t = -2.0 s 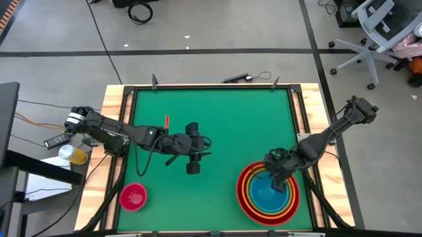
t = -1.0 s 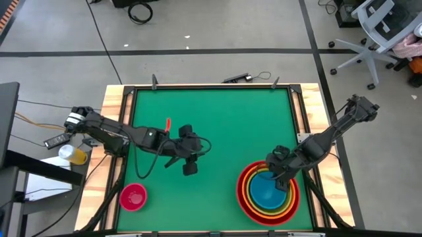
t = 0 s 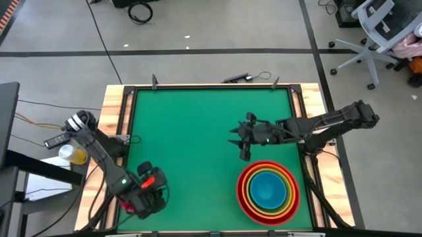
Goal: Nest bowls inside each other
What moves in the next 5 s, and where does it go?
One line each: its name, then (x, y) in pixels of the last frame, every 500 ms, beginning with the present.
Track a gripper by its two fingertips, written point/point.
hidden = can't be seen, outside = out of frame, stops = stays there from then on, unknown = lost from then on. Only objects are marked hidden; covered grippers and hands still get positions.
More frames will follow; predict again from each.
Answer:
small pink bowl: (133, 197) hidden hidden (133, 195) (142, 189) (162, 176) (188, 165) (203, 150) (211, 139) stops
robot's left gripper: (164, 182)/(166, 188) (151, 198)/(153, 205) (140, 205)/(142, 212) (138, 200)/(141, 209) (140, 203)/(140, 204) (157, 190)/(157, 190) (184, 175)/(183, 176) (201, 159)/(201, 159) (206, 148)/(206, 149) (207, 146)/(207, 146) (209, 146)/(209, 147)
robot's right gripper: (228, 141)/(230, 132) (223, 134)/(224, 126) (222, 136)/(223, 128) (221, 136)/(223, 128) (221, 136)/(223, 128) (223, 140)/(224, 132) (226, 146)/(224, 137) (224, 134)/(225, 126) (219, 128)/(221, 120) (217, 126)/(218, 119) (217, 130)/(218, 122)

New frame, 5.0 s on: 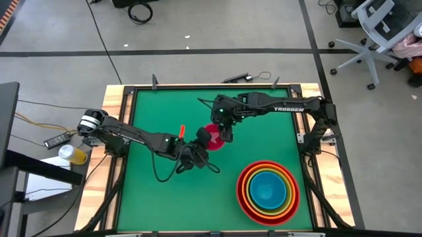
small pink bowl: (213, 136) (216, 135) (225, 135) (246, 140) (270, 156) (272, 185) (269, 191) (267, 191) stops
robot's left gripper: (209, 146)/(209, 147) (213, 146)/(213, 146) (214, 144)/(212, 148) (205, 152)/(202, 162) (202, 150)/(201, 158) (199, 142)/(198, 150) (198, 143)/(198, 151) (197, 143)/(196, 151) (195, 135)/(195, 143) (196, 131)/(196, 138) (171, 125)/(171, 126)
robot's right gripper: (217, 130)/(218, 122) (220, 127)/(220, 126) (228, 128)/(228, 128) (240, 122)/(240, 121) (270, 146)/(270, 145) (270, 176)/(269, 175) (268, 181)/(268, 180) (267, 183)/(267, 180) (265, 173)/(264, 162) (248, 144)/(248, 137) (268, 126)/(268, 125)

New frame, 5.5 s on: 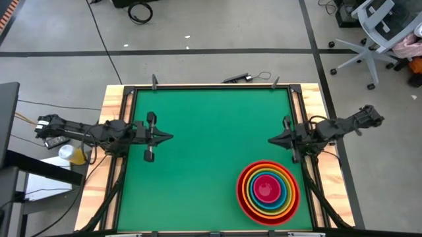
robot's left gripper: (173, 136)/(173, 136) (164, 131)/(164, 132) (157, 132)/(157, 133) (163, 137)/(162, 137) (164, 138)/(164, 138) (163, 140)/(163, 140) (165, 139)/(165, 139) stops
robot's right gripper: (269, 141)/(269, 141) (262, 134)/(262, 134) (270, 134)/(270, 134) (266, 138)/(266, 138) (264, 140)/(264, 140) stops

